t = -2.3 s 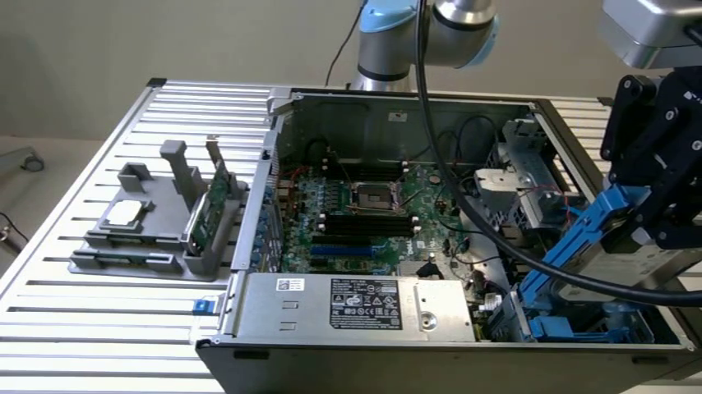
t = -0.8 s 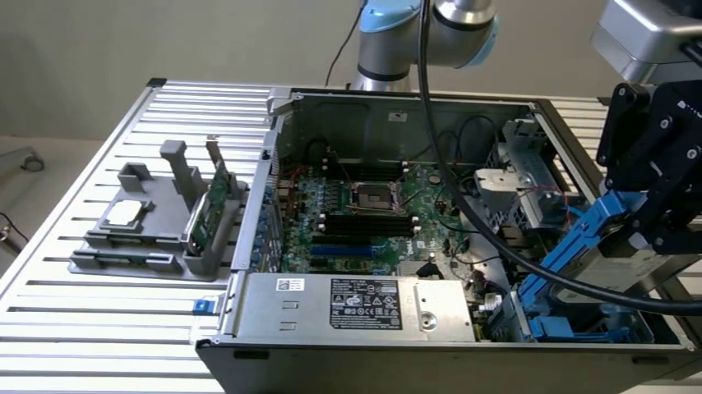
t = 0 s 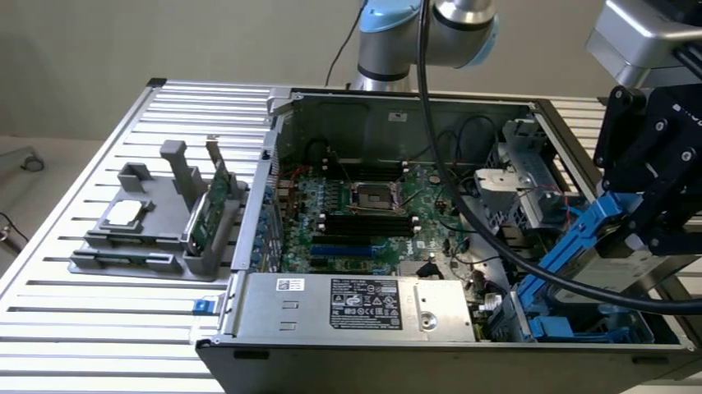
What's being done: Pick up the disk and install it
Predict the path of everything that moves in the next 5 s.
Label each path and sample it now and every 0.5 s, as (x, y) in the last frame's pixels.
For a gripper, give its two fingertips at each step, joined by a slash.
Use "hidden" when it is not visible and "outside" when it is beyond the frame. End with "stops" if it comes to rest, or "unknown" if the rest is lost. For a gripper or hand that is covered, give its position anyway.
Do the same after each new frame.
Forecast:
hard disk in blue caddy: (601, 257) (600, 258) (598, 260) (597, 261) (596, 263) (594, 265) (593, 266) (592, 268) stops
gripper: (597, 228)/(611, 252) (595, 229)/(609, 253) (593, 230)/(607, 255) (592, 231)/(606, 256) (593, 233)/(606, 258) (592, 235)/(605, 259) (590, 236)/(604, 261) stops

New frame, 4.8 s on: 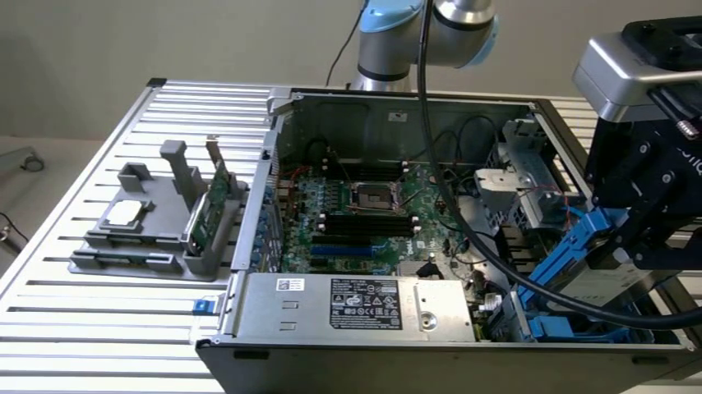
hard disk in blue caddy: (589, 270) (589, 270) (589, 270) (589, 270) (589, 270) (589, 270) (586, 274) (569, 294) (562, 308) (557, 317) (557, 317)

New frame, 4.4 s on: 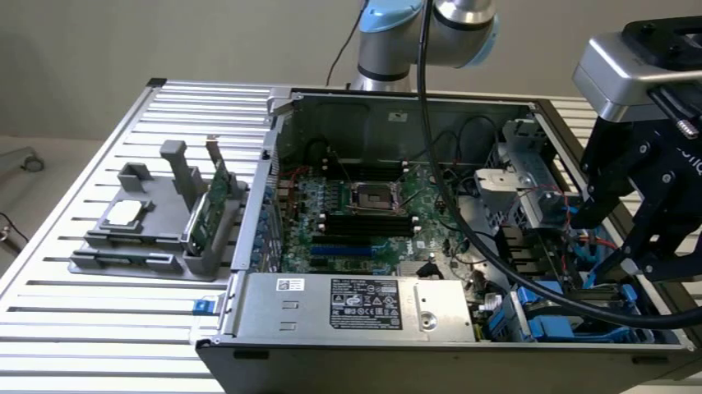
gripper: (583, 229)/(608, 274) (583, 229)/(607, 274) (583, 229)/(607, 274) (586, 237)/(602, 267) (591, 248)/(596, 257) (602, 254)/(602, 255) (607, 260)/(607, 260) (603, 266)/(603, 266) (598, 271)/(598, 272) (593, 276)/(594, 277) (590, 281)/(590, 281)

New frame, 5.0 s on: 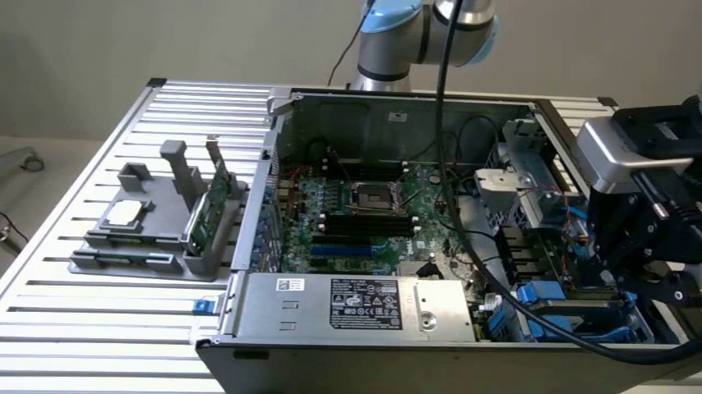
gripper: (590, 281)/(590, 281) (586, 284)/(587, 284) (582, 286)/(582, 287) (577, 291)/(577, 291) (573, 294)/(573, 295) (572, 297)/(572, 297) (571, 297)/(571, 298) (582, 287)/(582, 288) (594, 275)/(595, 275) (602, 267)/(602, 268) (602, 267)/(602, 267)

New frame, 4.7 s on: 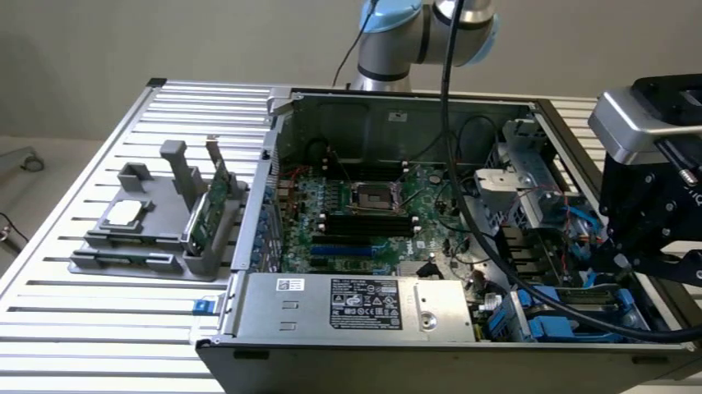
gripper: (602, 267)/(602, 267) (602, 267)/(602, 267) (602, 267)/(602, 267) (602, 267)/(602, 267) (600, 264)/(604, 271) (595, 254)/(610, 280) (598, 245)/(615, 277) (609, 228)/(628, 261) (609, 220)/(628, 252) (607, 218)/(625, 250) (608, 221)/(622, 252)

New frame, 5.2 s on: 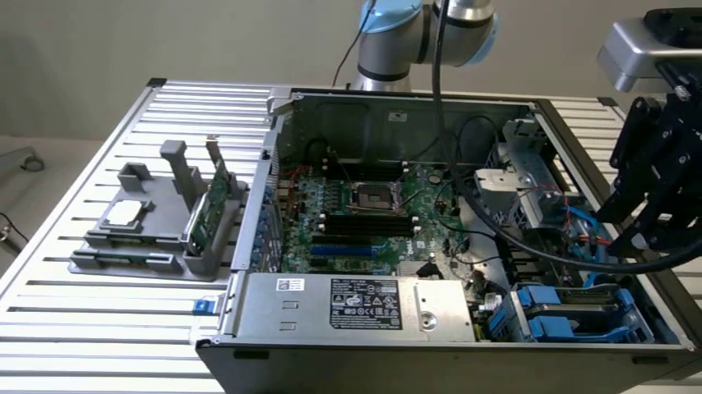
gripper: (608, 222)/(621, 254) (607, 227)/(616, 257) (606, 232)/(611, 261) (606, 235)/(607, 264) (608, 238)/(605, 265) (609, 240)/(603, 265) (611, 242)/(601, 266) (613, 244)/(600, 266) (614, 247)/(598, 267) (616, 249)/(596, 267) (617, 252)/(594, 267)

